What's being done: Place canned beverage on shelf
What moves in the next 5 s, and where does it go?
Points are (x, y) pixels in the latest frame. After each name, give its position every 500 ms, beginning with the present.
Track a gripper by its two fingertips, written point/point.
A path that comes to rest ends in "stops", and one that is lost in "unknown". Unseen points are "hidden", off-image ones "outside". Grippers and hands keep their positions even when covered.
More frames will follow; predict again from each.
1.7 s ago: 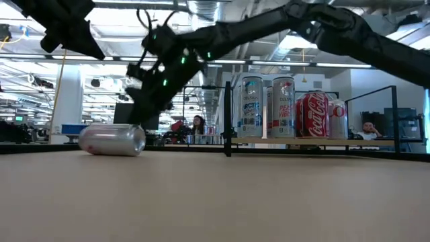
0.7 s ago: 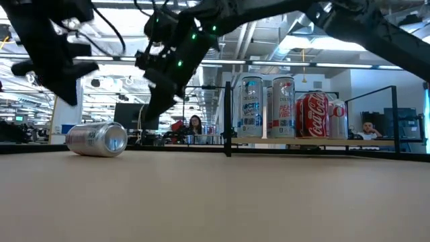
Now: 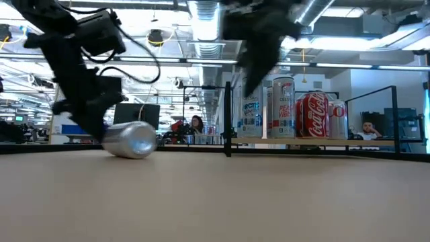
silver Diet Coke can: (129, 140) (187, 141) (245, 142) (276, 143) (269, 143) (288, 130) (297, 96) (331, 94) (313, 112) (300, 123) (296, 124)
robot's left gripper: (102, 140)/(102, 140) (182, 141)/(182, 141) (224, 141)/(224, 141) (243, 142)/(243, 142) (201, 118)/(201, 118) (165, 104)/(165, 104) (161, 84)/(161, 84) (170, 70)/(170, 70) (171, 70)/(171, 70) (170, 71)/(170, 71) (170, 73)/(170, 73)
robot's right gripper: (245, 97)/(245, 98) (316, 108)/(315, 109) (307, 115)/(306, 115) (290, 90)/(286, 91) (269, 132)/(256, 126) (279, 169)/(265, 156) (275, 97)/(260, 98) (315, 57)/(301, 74) (301, 76)/(290, 89) (299, 51)/(286, 66) (302, 56)/(279, 66)

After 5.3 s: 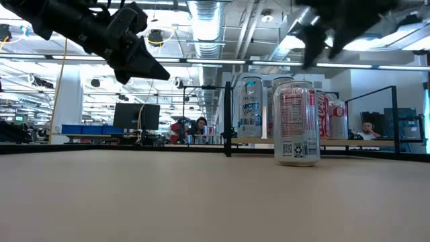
robot's left gripper: (169, 75)/(169, 75) (182, 74)/(182, 74) (235, 96)/(235, 96) (311, 119)/(311, 119) (302, 143)/(302, 143) (296, 137)/(296, 137) (288, 141)/(288, 141) (284, 143)/(284, 143) (270, 133)/(270, 133) (239, 95)/(239, 95) (160, 45)/(160, 45)
robot's right gripper: (326, 58)/(301, 68) (331, 123)/(329, 124) (322, 137)/(322, 137) (306, 127)/(306, 127) (329, 128)/(328, 128) (353, 132)/(352, 132) (314, 133)/(314, 133) (306, 126)/(306, 125) (330, 141)/(330, 141) (349, 106)/(348, 106) (317, 18)/(314, 19)

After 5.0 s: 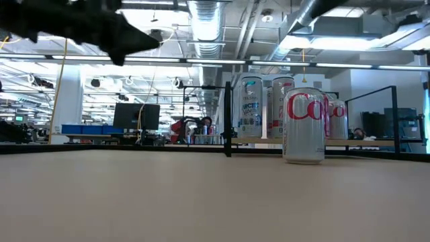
robot's left gripper: (160, 45)/(160, 45) (123, 28)/(123, 28) (117, 47)/(117, 47) (114, 80)/(114, 80) (110, 93)/(110, 93) stops
robot's right gripper: (317, 18)/(314, 19) (303, 28)/(301, 30) (302, 34)/(298, 37) (307, 33)/(297, 41) (308, 33)/(297, 43) (317, 67)/(303, 74) (313, 85)/(297, 89) (310, 86)/(297, 90) (292, 62)/(280, 67) (292, 60)/(282, 66) (300, 63)/(291, 70)

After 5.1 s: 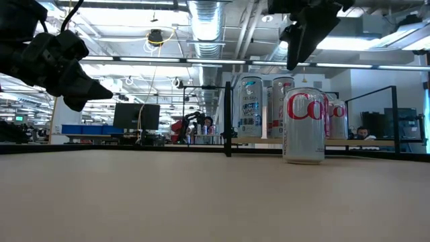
silver Diet Coke can: (304, 126) (304, 126) (304, 126) (303, 126) (311, 114) (349, 104) (355, 105) (352, 111) (352, 113) (350, 114) (348, 114)
robot's right gripper: (301, 63)/(291, 70) (306, 63)/(289, 74) (316, 93)/(295, 101) (313, 95)/(296, 100) (320, 83)/(305, 88) (356, 73)/(343, 79) (357, 81)/(350, 83) (355, 89)/(349, 90) (352, 92)/(348, 92) stops

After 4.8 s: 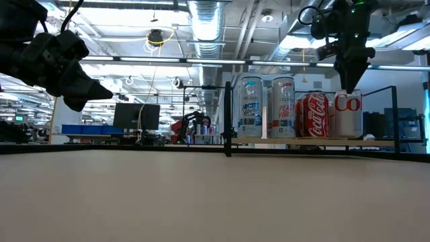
robot's right gripper: (350, 92)/(346, 92) (350, 92)/(346, 92) (352, 91)/(347, 89) (350, 80)/(347, 81) (353, 94)/(353, 94) (353, 95)/(352, 95) (346, 82)/(346, 82) (311, 39)/(311, 39) (311, 69)/(310, 70) (320, 70)/(319, 71) (319, 72)/(318, 73)

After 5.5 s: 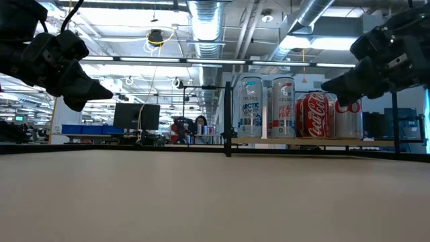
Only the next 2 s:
robot's right gripper: (322, 85)/(321, 86) (333, 116)/(332, 116) (336, 121)/(335, 121) stops

